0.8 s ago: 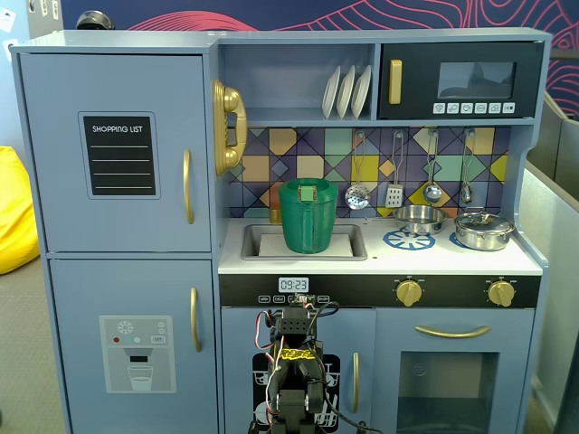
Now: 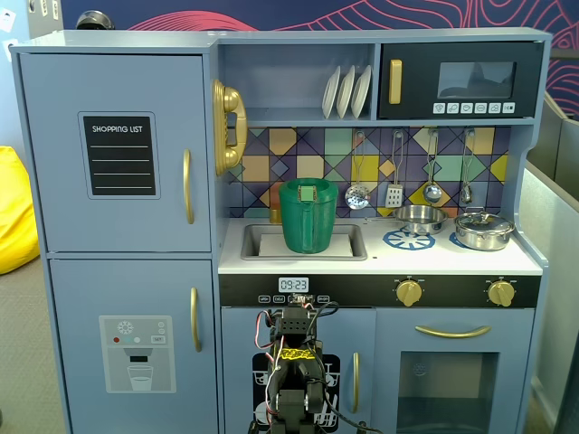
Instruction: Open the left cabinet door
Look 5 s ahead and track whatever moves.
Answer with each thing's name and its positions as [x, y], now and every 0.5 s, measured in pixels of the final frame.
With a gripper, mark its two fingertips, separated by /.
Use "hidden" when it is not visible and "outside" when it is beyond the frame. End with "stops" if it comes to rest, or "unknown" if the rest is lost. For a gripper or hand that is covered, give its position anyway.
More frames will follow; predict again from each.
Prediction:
blue cabinet door with shopping list: [120, 153] [120, 153] [120, 153] [120, 153] [119, 154] [116, 156] [113, 159] [110, 161] [94, 167] [76, 172] [72, 173]
gripper: [307, 390]/[306, 390] [268, 283]/[265, 283] [226, 216]/[215, 219] [210, 202]/[190, 208] [187, 189]/[170, 197] [137, 195]/[126, 206] [163, 210]/[155, 219] [225, 212]/[218, 217] [175, 211]/[170, 217] [156, 213]/[152, 218] [290, 292]/[285, 293]

